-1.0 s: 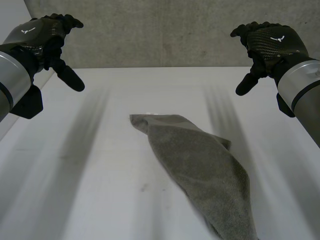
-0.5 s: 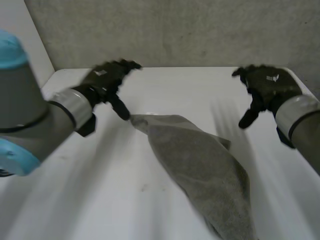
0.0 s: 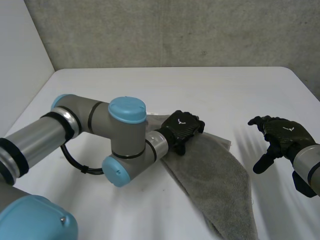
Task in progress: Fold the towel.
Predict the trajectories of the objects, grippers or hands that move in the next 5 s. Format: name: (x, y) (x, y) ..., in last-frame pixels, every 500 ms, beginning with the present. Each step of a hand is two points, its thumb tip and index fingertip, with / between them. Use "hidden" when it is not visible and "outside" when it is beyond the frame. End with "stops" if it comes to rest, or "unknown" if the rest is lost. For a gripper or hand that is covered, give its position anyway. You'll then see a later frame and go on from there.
gray towel: (205, 169) (167, 145) (146, 163) (130, 176) (129, 176) (125, 173) (125, 173) (135, 106) (161, 129) (171, 142) (176, 147)
left robot hand: (182, 152)/(201, 131) (118, 111)/(122, 97) (121, 142)/(134, 112) (123, 175)/(145, 135) (123, 154)/(132, 140) (106, 134)/(110, 130) (103, 131)/(109, 127) (90, 51)/(98, 41) (111, 151)/(117, 138) (120, 178)/(135, 160) (124, 174)/(151, 151)
right robot hand: (257, 171)/(249, 124) (249, 169)/(239, 120) (227, 196)/(211, 145) (213, 223)/(190, 167) (219, 239)/(192, 181) (190, 239)/(162, 194) (179, 227)/(157, 191) (219, 82)/(206, 61) (231, 124)/(219, 108) (238, 146)/(227, 132) (248, 150)/(236, 137)

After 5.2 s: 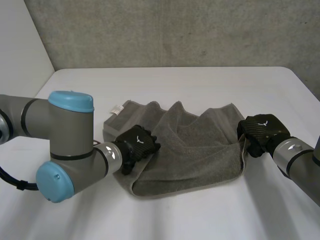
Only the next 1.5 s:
gray towel: (178, 149) (180, 141) (192, 125) (193, 143)
left robot hand: (126, 173)/(158, 147) (127, 148)/(139, 137) (88, 112)/(94, 101) (74, 121)/(81, 108)
right robot hand: (251, 152)/(240, 139) (255, 144)/(244, 131) (273, 115)/(261, 104) (278, 118)/(262, 106)

